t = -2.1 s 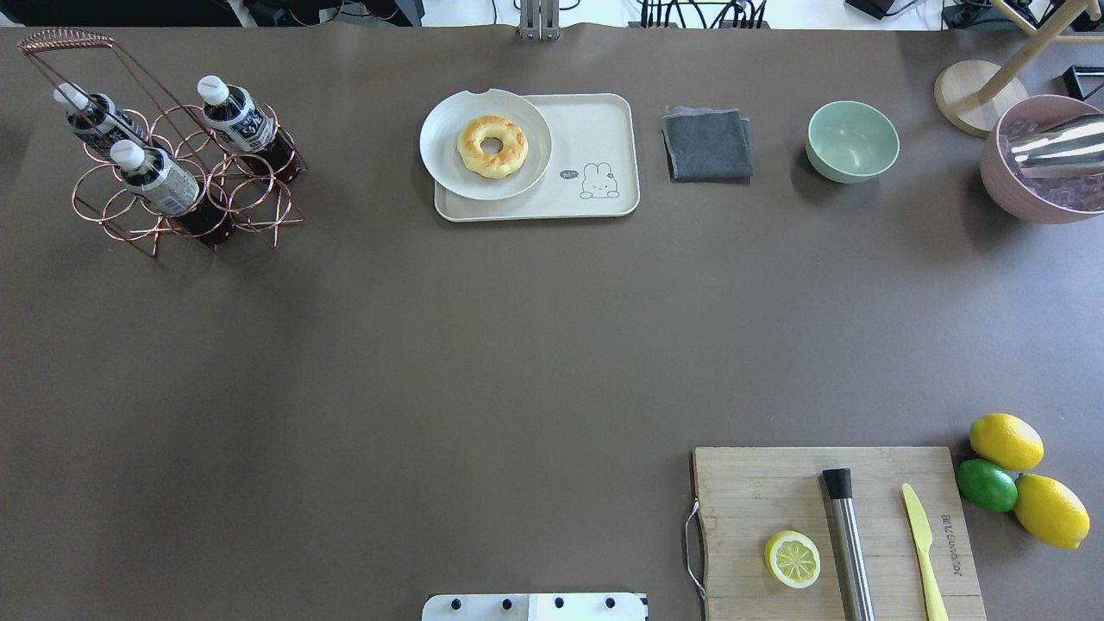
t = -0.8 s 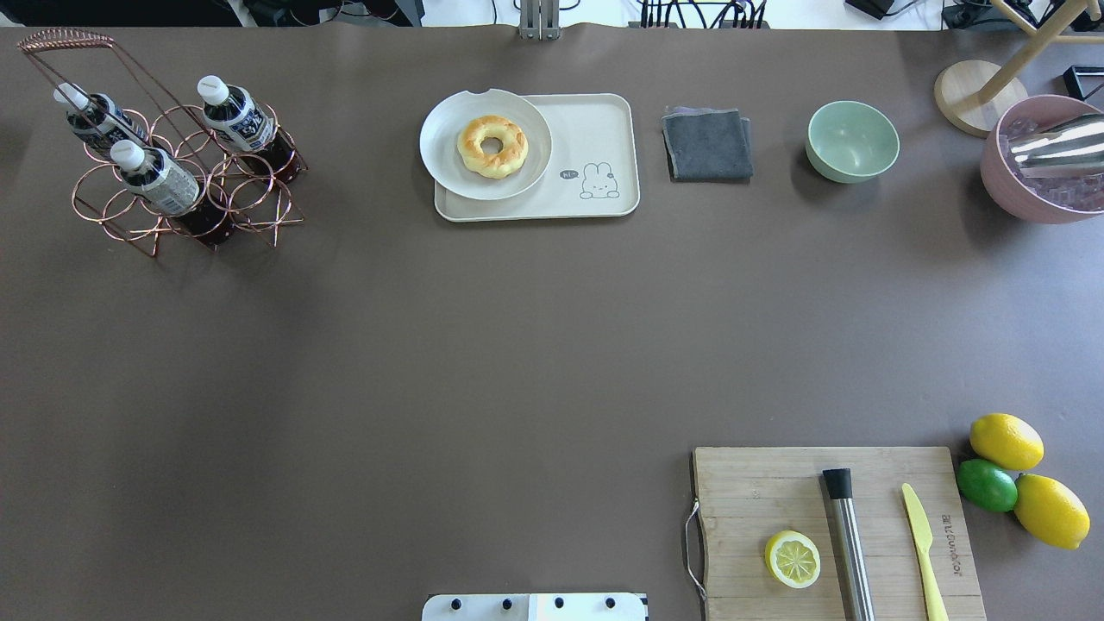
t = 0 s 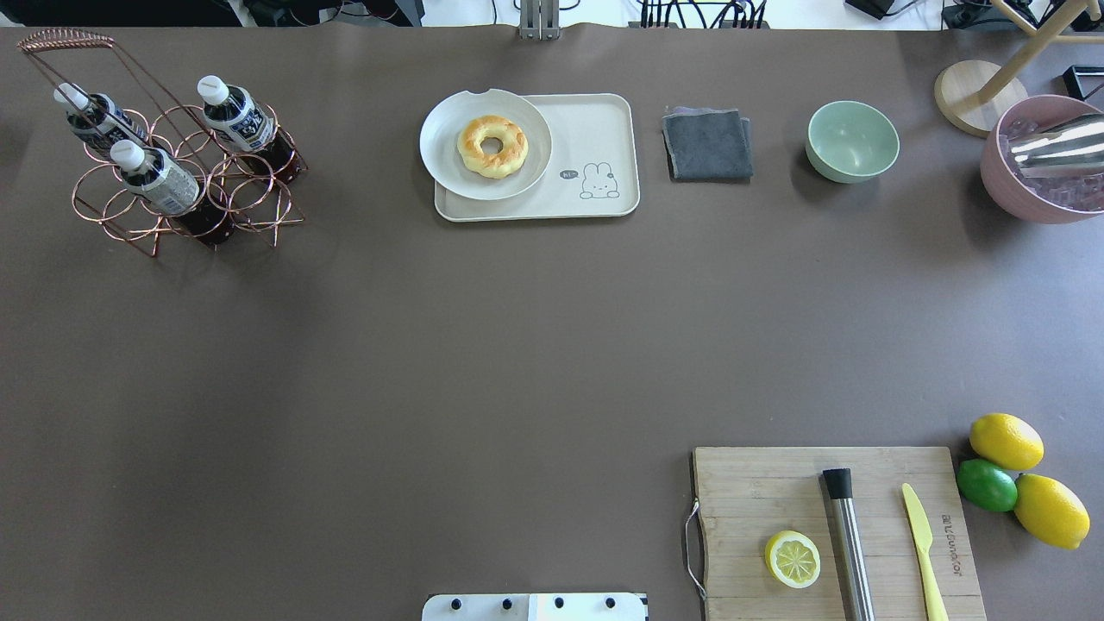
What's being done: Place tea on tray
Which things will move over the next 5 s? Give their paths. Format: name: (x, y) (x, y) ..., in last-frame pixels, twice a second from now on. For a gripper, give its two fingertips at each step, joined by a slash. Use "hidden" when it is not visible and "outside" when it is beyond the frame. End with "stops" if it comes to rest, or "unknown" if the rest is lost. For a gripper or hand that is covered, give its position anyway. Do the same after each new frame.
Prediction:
robot's left gripper: outside outside outside outside outside outside outside outside (54, 170)/(128, 169) (77, 151)/(152, 152) (85, 151)/(154, 155)

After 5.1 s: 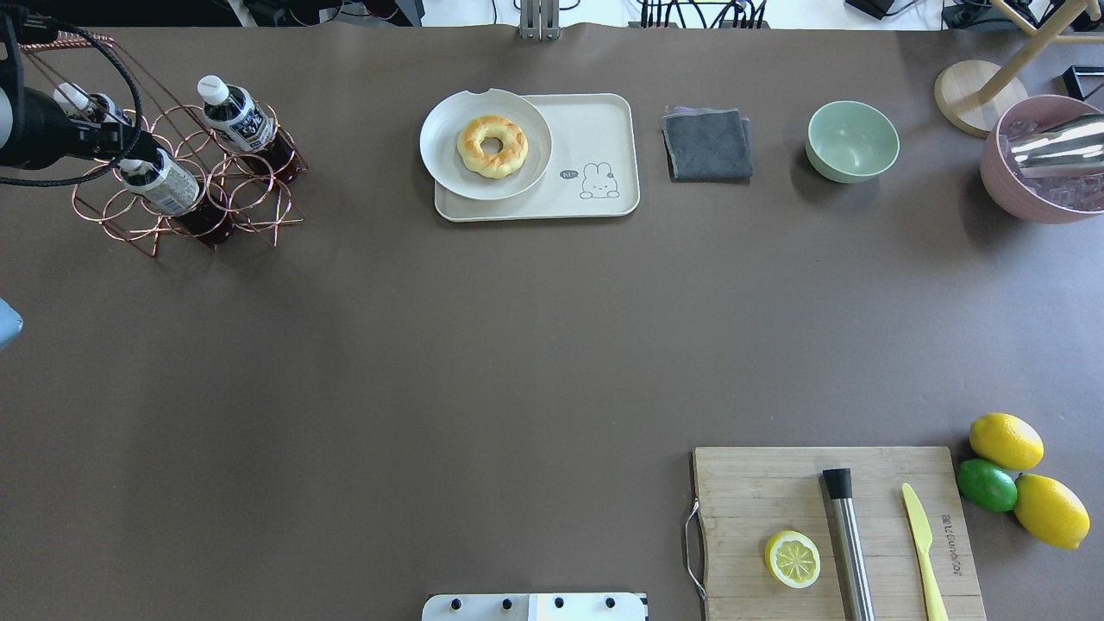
tea bottle with white cap: (174, 193) (174, 193) (174, 193) (180, 187) (162, 167) (138, 150) (133, 148) (139, 148) (287, 200) (427, 254) (523, 307)
robot's left gripper: (88, 152)/(154, 155) (109, 156)/(146, 158) (110, 159)/(145, 160) (121, 163)/(146, 164) (101, 131)/(127, 131) (27, 68)/(57, 71) (1, 31)/(34, 35) (59, 86)/(92, 91) (202, 154)/(236, 155) (394, 204)/(427, 203) (505, 277)/(535, 277)

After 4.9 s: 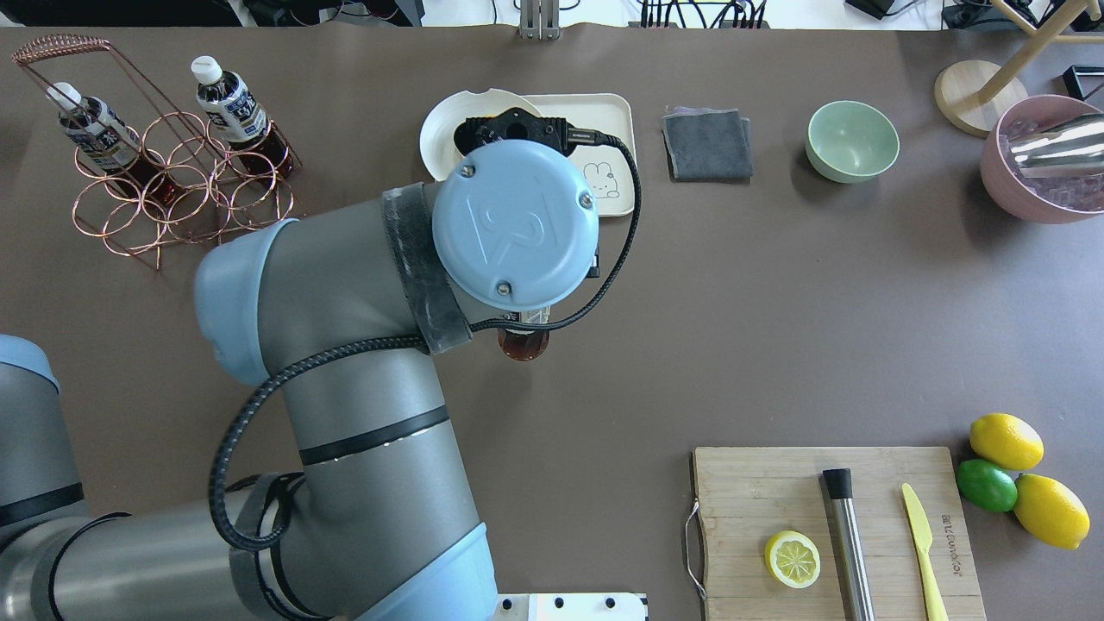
tea bottle with white cap: (523, 307) hidden hidden hidden (530, 336) stops
robot's left gripper: (500, 271)/(531, 271) (521, 303)/(549, 304) (509, 308)/(546, 310) (490, 303)/(572, 305) (446, 264)/(529, 262) (327, 176)/(412, 172) (158, 83)/(251, 83) outside/(18, 19) outside outside outside
robot's right gripper: outside outside outside outside outside outside outside (1086, 86)/outside (942, 21)/(1019, 17) (836, 77)/(916, 75) (763, 167)/(844, 169)

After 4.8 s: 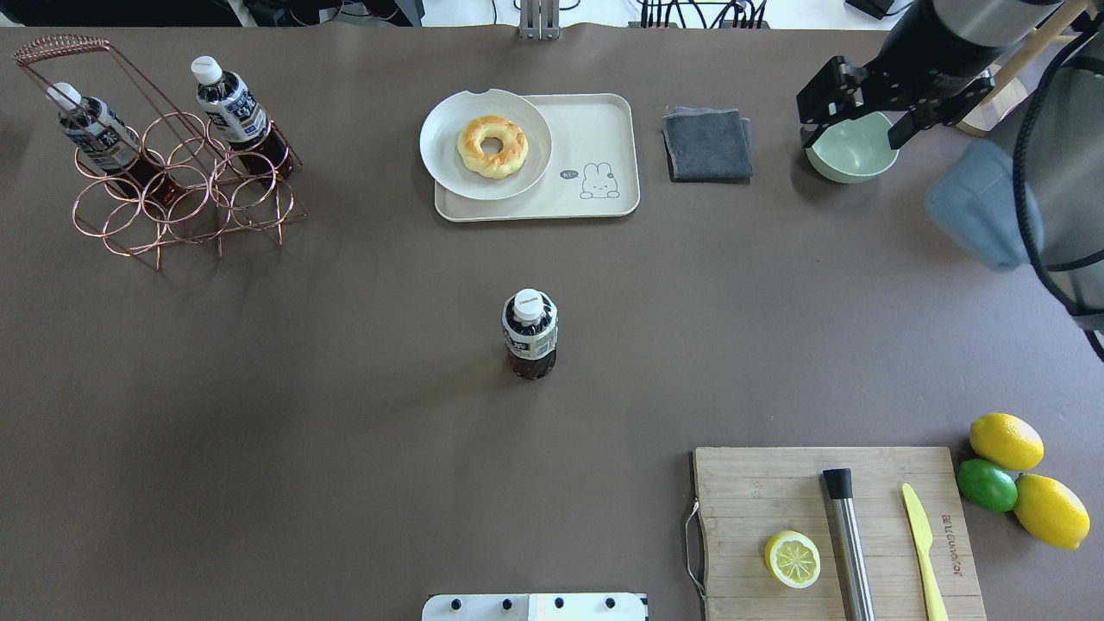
tea bottle with white cap: (530, 336) (530, 336) (530, 336) (530, 336) (530, 336) (530, 336) (530, 336) (530, 336) (530, 336) (537, 319) (572, 252)
robot's right gripper: (809, 135)/(890, 135) (667, 202)/(749, 206) (566, 258)/(648, 260) (507, 282)/(590, 283) (497, 301)/(577, 299) (499, 311)/(551, 310) (505, 306)/(549, 305) (505, 299)/(549, 298) (500, 308)/(546, 307) (509, 305)/(538, 304) (504, 255)/(534, 256)

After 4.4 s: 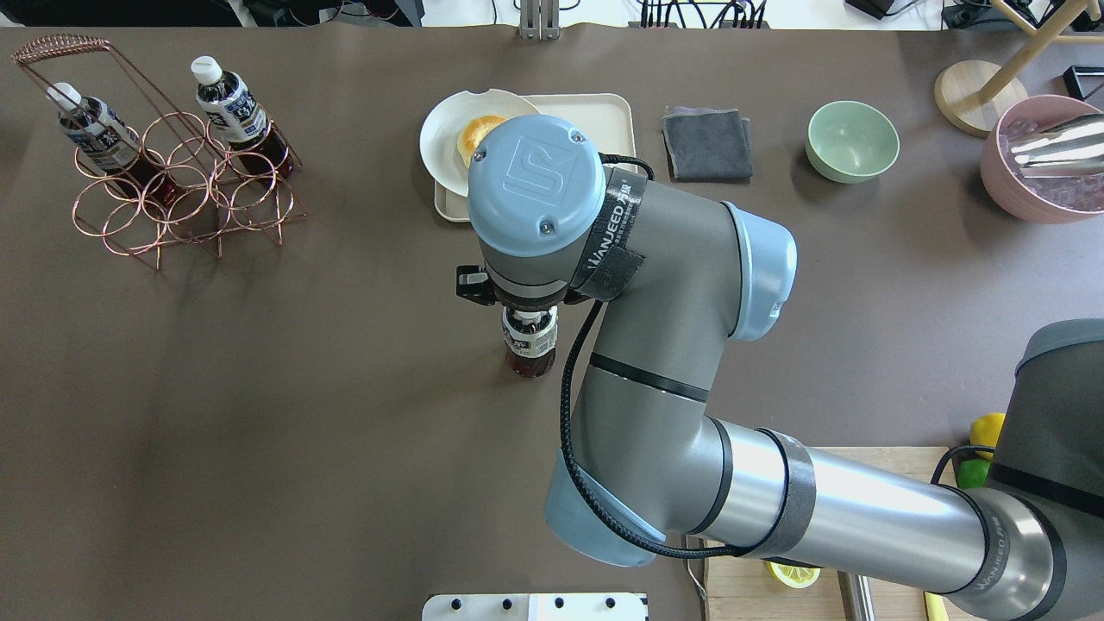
tea bottle with white cap: (530, 333) (565, 266) (601, 198) (626, 134) (618, 109) (604, 113) stops
robot's right gripper: (509, 307)/(537, 307) (502, 268)/(531, 269) (563, 170)/(594, 172) (615, 80)/(643, 80) (616, 57)/(641, 57) (596, 74)/(620, 74) (591, 74)/(617, 74) (564, 54)/(631, 56) (580, 31)/(662, 40) (808, 95)/(891, 89) outside

